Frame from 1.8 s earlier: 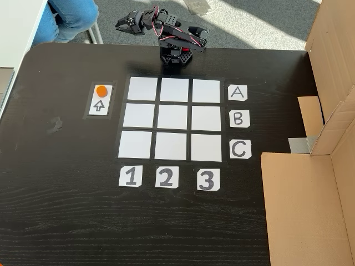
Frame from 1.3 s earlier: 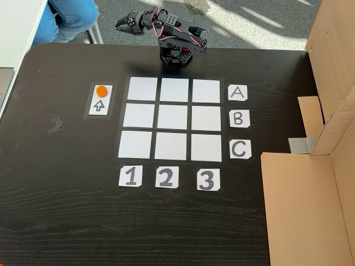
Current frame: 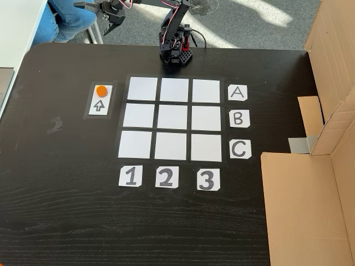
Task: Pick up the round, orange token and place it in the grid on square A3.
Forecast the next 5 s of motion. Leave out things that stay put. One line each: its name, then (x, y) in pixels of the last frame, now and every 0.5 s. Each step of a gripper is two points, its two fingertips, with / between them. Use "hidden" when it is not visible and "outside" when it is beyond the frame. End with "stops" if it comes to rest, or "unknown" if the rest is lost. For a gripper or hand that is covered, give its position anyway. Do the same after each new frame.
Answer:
round orange token: (101, 91) (101, 91) (101, 91) (101, 91) (101, 91) (101, 91) (97, 88) (108, 79) (142, 76) (183, 78) (199, 82)
gripper: (106, 31)/(69, 21) (106, 48)/(66, 50) (108, 65)/(71, 79) (111, 77)/(78, 96) (110, 83)/(79, 103) (106, 90)/(86, 103) (100, 92)/(95, 95) (101, 77)/(98, 81) (139, 77)/(142, 80) (180, 80)/(186, 81) (196, 85)/(202, 85)

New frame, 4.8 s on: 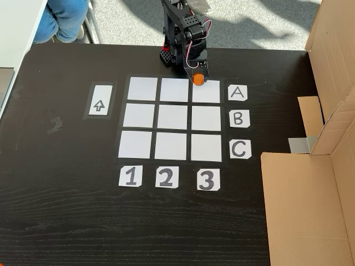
gripper: (194, 82)/(200, 82) (197, 87)/(203, 87) (193, 88)/(210, 89) (189, 87)/(218, 92) (141, 86)/(151, 88) (85, 16)/(84, 16) (111, 22)/(111, 22) (116, 29)/(116, 29) stops

